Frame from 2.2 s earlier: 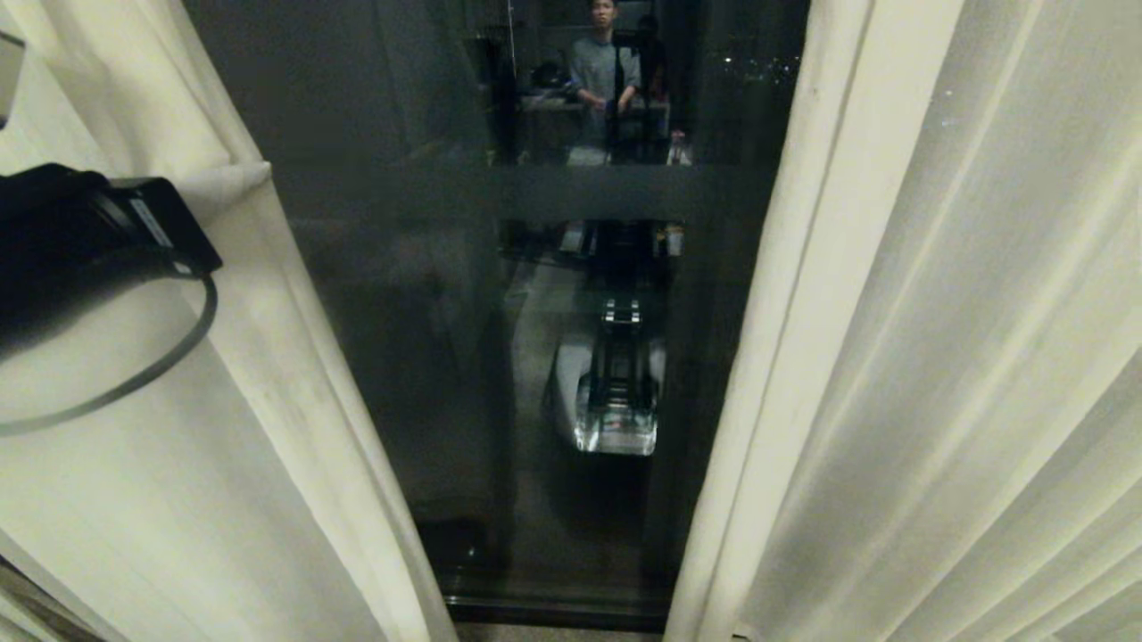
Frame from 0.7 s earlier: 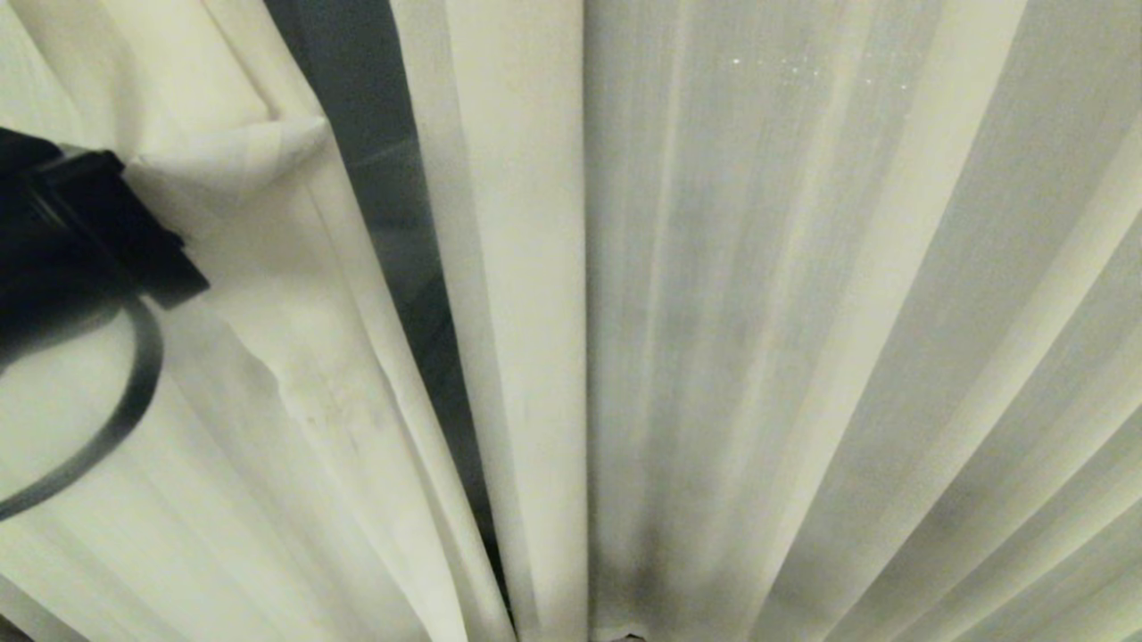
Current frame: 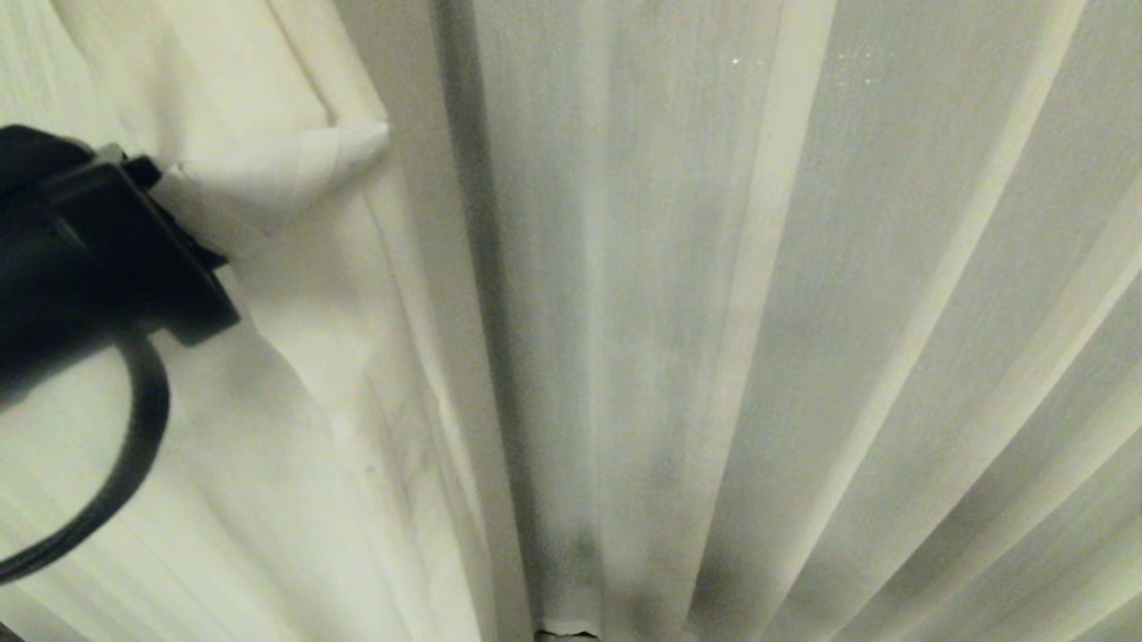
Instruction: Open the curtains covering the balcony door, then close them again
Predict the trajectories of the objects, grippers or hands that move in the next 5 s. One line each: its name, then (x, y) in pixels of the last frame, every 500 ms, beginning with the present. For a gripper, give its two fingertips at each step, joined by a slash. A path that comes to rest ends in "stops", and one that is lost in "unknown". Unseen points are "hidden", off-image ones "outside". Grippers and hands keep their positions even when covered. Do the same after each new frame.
white sheer curtain: (223, 348) (236, 342) (247, 339) (252, 339) (233, 348) (203, 372) (161, 413) (118, 454) (99, 475) stops
white sheer curtain: (776, 312) (767, 312) (757, 312) (748, 312) (732, 312) (710, 311) (683, 309) (655, 308) (640, 307) stops
heavy beige curtain: hidden hidden (1127, 629) (1106, 610) (1102, 606) stops
left gripper: (387, 125)/(385, 136) (435, 138)/(433, 149) (451, 145)/(449, 155) (457, 134)/(456, 144) (412, 134)/(410, 144) (342, 144)/(332, 146) (244, 167)/(218, 148) (146, 189)/(103, 150) (99, 204)/(47, 160) (96, 213)/(41, 174) (95, 222)/(39, 191)

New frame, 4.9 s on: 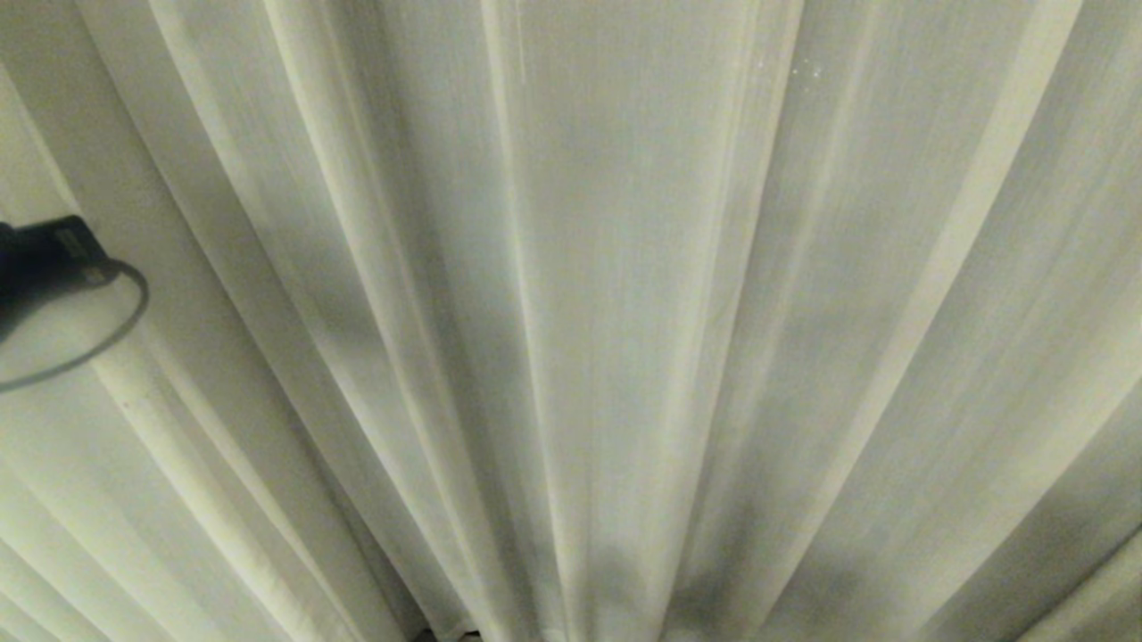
left gripper: (95, 221)/(36, 187) (96, 230)/(61, 216) (98, 239)/(86, 244) (84, 287)/(73, 289) (70, 335)/(60, 333) (73, 390)/(64, 385) (142, 474)/(135, 464) outside outside outside outside

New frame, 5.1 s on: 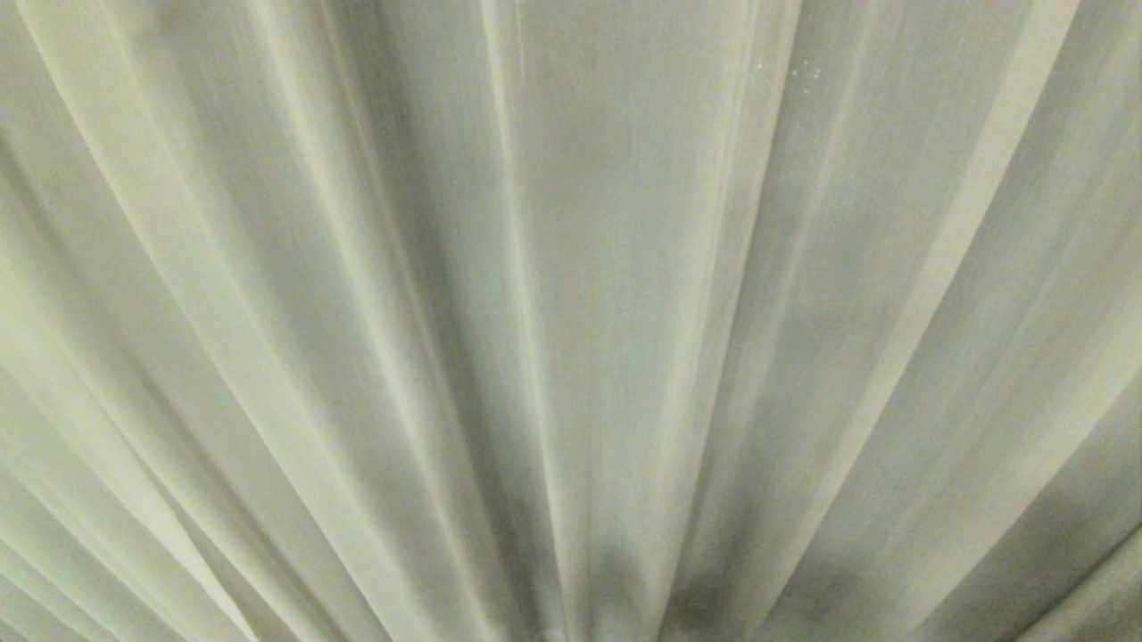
white sheer curtain: (98, 485) (98, 485) (98, 485) (95, 496) (91, 514) (87, 531) (83, 540) (80, 546) stops
white sheer curtain: (616, 307) (616, 307) (616, 307) (608, 307) (595, 307) (582, 307) (572, 306) (563, 304) stops
heavy beige curtain: (1096, 603) (1096, 603) (1096, 603) (1092, 597) (1085, 589) (1079, 580) (1065, 550) (1050, 515) (1040, 494) stops

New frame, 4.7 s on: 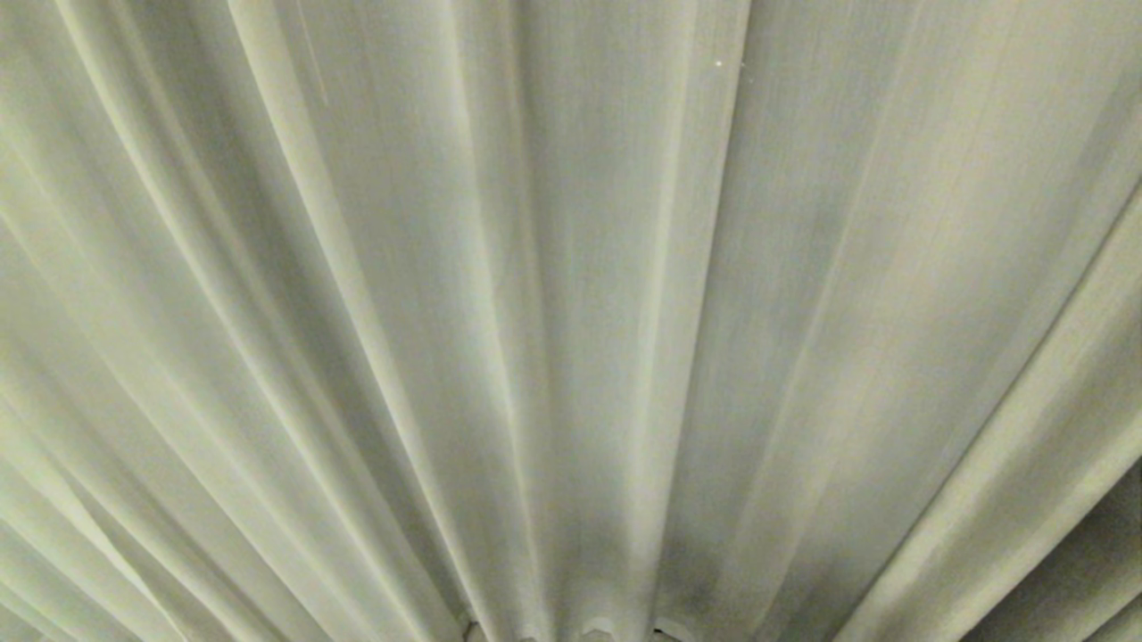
heavy beige curtain: (1040, 494) (1040, 494) (1040, 494) (1040, 494) (1040, 494) (1040, 494) (1038, 490) (1032, 479) (1037, 481) (1048, 468) (1022, 420)

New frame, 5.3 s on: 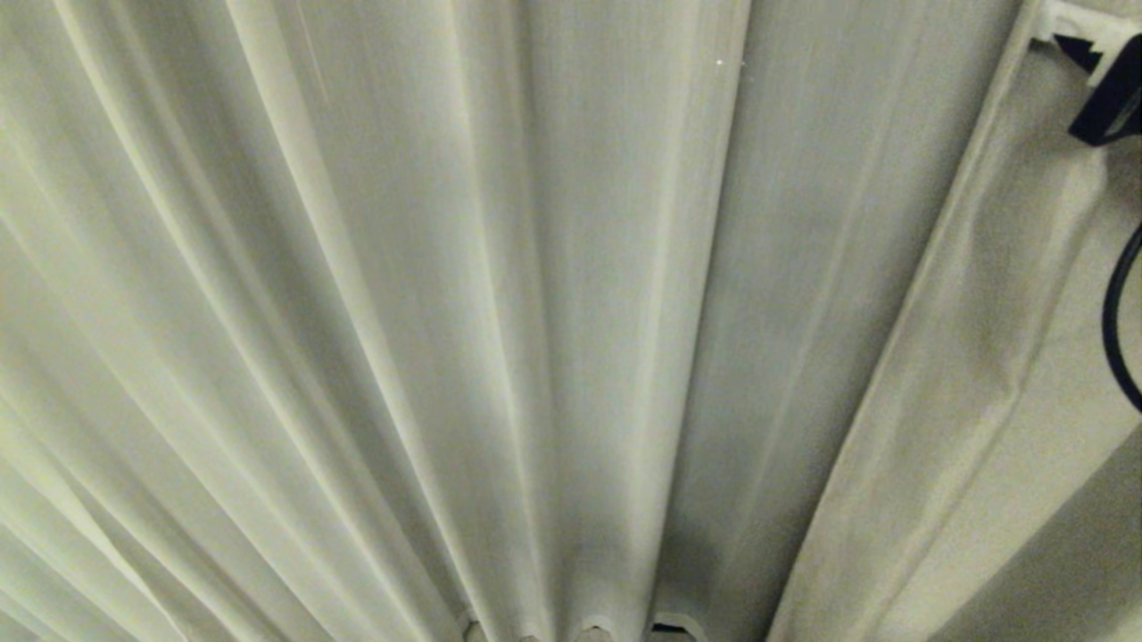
heavy beige curtain: (1006, 392) (939, 352) (892, 333) (883, 331) (873, 329) (884, 328) (935, 328) (932, 331) (892, 322) (812, 315) (725, 308)
right gripper: (1033, 12)/(1040, 2) (842, 4)/(851, 0) (680, 4)/(689, 0) (666, 14)/(674, 9) (652, 25)/(659, 19) (681, 25)/(696, 19) (796, 3)/(834, 2) (840, 0)/(906, 0) (836, 126)/(932, 92) (906, 273)/(1007, 235) (988, 422)/(1090, 385)

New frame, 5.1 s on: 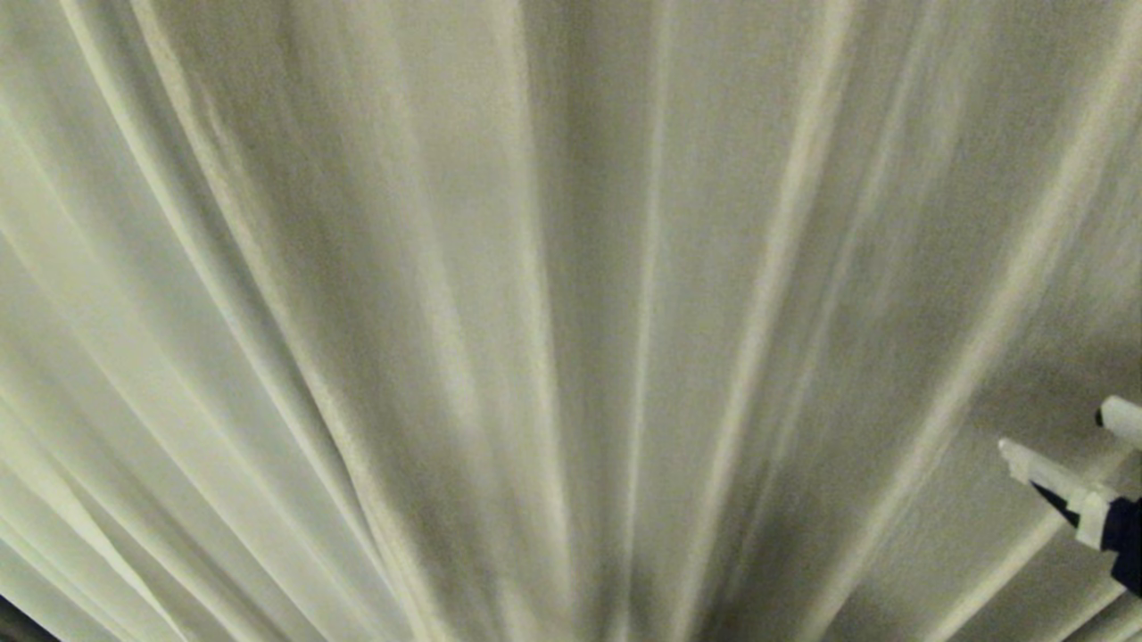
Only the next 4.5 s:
heavy beige curtain: (714, 307) (667, 307) (633, 307) (614, 310) (594, 312) (585, 316) (585, 316) (590, 315) (603, 311) (625, 307)
heavy beige curtain: hidden (10, 630) (21, 619) (25, 616) (30, 613) (38, 606) (48, 594) (51, 590) (68, 563) (80, 539)
right gripper: (999, 442)/(1101, 405) (1100, 454)/(1128, 439) (1113, 542)/(1131, 530) outside outside outside outside outside outside outside

